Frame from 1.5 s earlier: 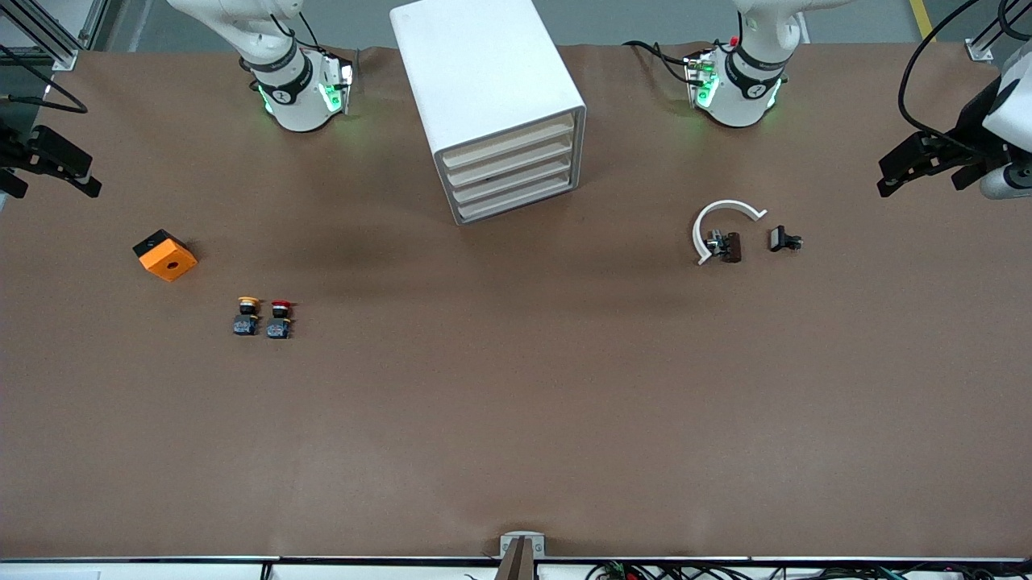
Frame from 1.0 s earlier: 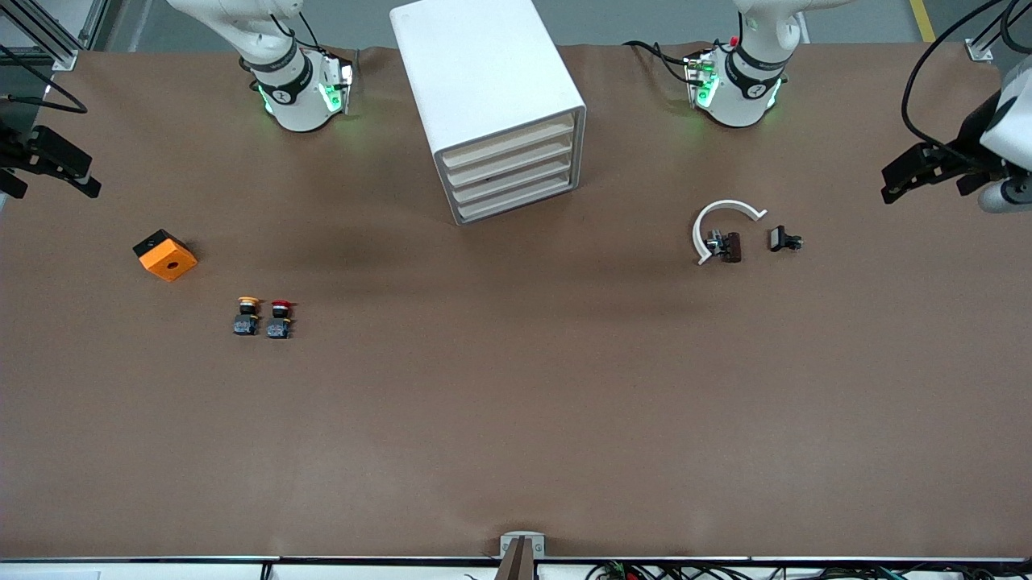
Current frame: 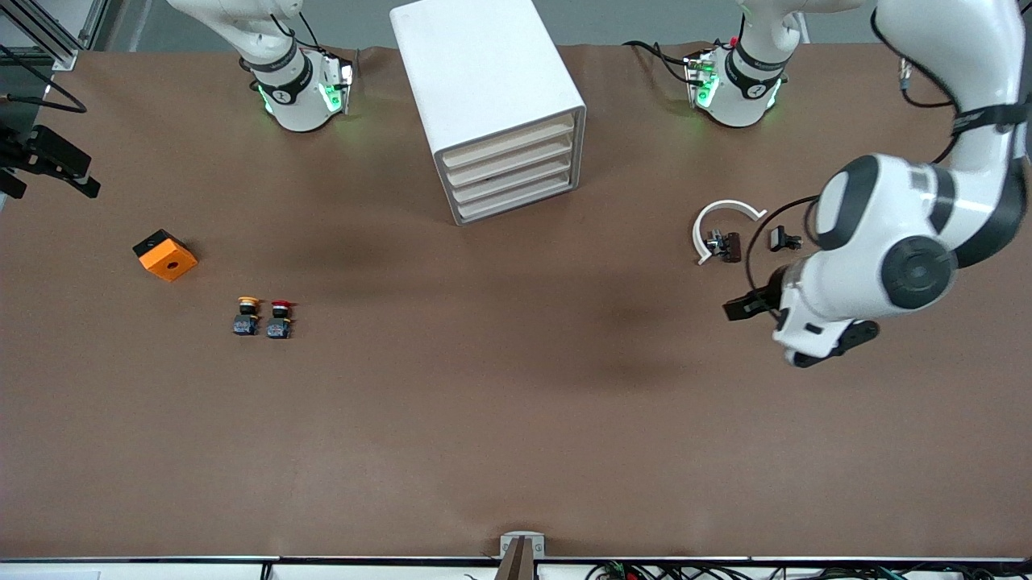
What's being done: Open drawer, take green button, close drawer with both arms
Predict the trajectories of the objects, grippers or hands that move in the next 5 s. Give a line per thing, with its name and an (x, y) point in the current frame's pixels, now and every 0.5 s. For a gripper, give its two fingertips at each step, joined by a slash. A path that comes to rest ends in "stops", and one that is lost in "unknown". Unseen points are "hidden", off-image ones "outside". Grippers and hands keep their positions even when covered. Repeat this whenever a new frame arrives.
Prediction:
white drawer: (498, 137) (498, 137) (498, 137) (498, 137) (498, 137) (498, 137) (498, 137) (498, 137) (499, 140) (501, 146) (510, 176)
robot's left gripper: (732, 305)/(779, 283) (650, 307)/(681, 272) (590, 291)/(601, 250) (543, 255)/(543, 218) (542, 210)/(542, 180) (530, 191)/(530, 172) (524, 178)/(525, 164) (522, 172)/(522, 160) (522, 169)/(522, 166) (525, 175)/(525, 171) (538, 203)/(538, 200)
robot's right gripper: (26, 193)/(95, 192) (26, 193)/(95, 192) (26, 193)/(95, 192) (26, 193)/(95, 192) (25, 193)/(95, 192) (25, 193)/(95, 192) (26, 193)/(95, 192) (26, 193)/(96, 192) (26, 193)/(96, 192) (27, 193)/(96, 193) (75, 211)/(144, 207)

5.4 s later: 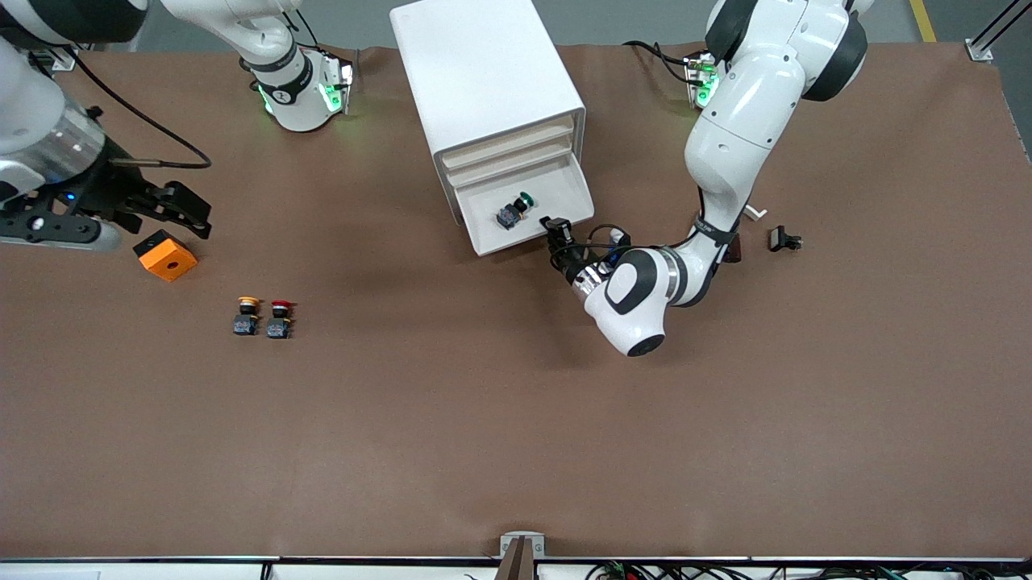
green push button: (514, 211) (518, 229) (518, 229) (518, 229) (518, 229) (518, 229) hidden hidden hidden hidden (419, 230)
robot's left gripper: (543, 220)/(543, 217) (548, 249)/(547, 239) (563, 298)/(558, 264) (640, 345)/(631, 304) (703, 370)/(722, 328) (714, 363)/(756, 336) (670, 319)/(711, 303) (639, 297)/(681, 285) (624, 289)/(666, 278) (608, 281)/(648, 268) (583, 267)/(623, 254)
robot's right gripper: (143, 228)/(207, 233) (233, 236)/(293, 252) (361, 210)/(407, 241) (454, 215)/(488, 250) (478, 220)/(508, 255) (497, 213)/(527, 244) (499, 217)/(528, 247) (504, 223)/(525, 244) (509, 227)/(522, 240) (502, 223)/(516, 237) (430, 227)/(449, 237)

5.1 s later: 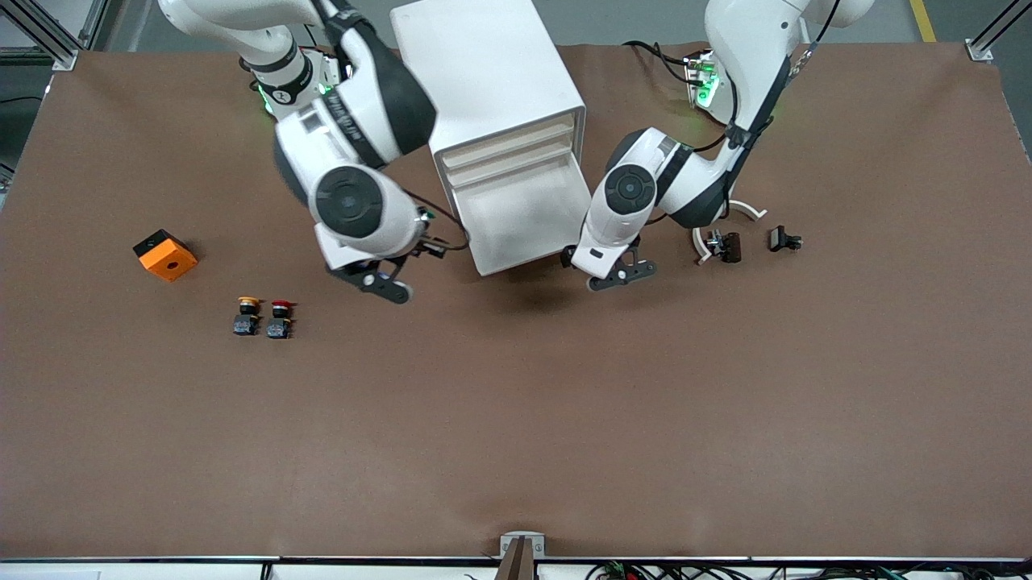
white drawer: (521, 209) (514, 189) (500, 142) stops
green push button: (419, 230) (333, 260) (299, 297) (302, 305) (306, 313) stops
robot's left gripper: (576, 262)/(616, 249) (550, 238)/(589, 226) (524, 202)/(563, 192) (517, 190)/(554, 179) (576, 260)/(616, 242) (707, 328)/(747, 308) (816, 324)/(867, 306) (900, 266)/(970, 255) (912, 189)/(991, 184) (898, 183)/(972, 179) (884, 187)/(956, 185)
robot's right gripper: (404, 234)/(425, 243) (321, 269)/(343, 274) (286, 305)/(306, 307) (282, 328)/(301, 329) (291, 333)/(309, 334) (297, 328)/(315, 328) (297, 324)/(320, 326) (284, 316)/(325, 321) (242, 298)/(288, 306) (164, 274)/(217, 280) (99, 242)/(156, 247)

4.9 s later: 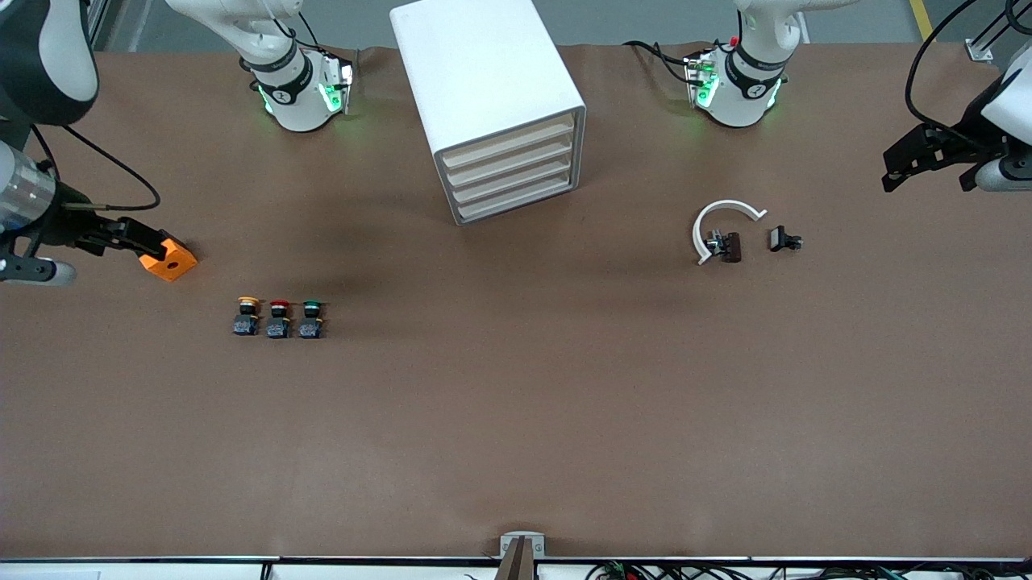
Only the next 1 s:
robot's right gripper: (104, 250)/(162, 254) (51, 191)/(117, 196) (40, 193)/(105, 199)

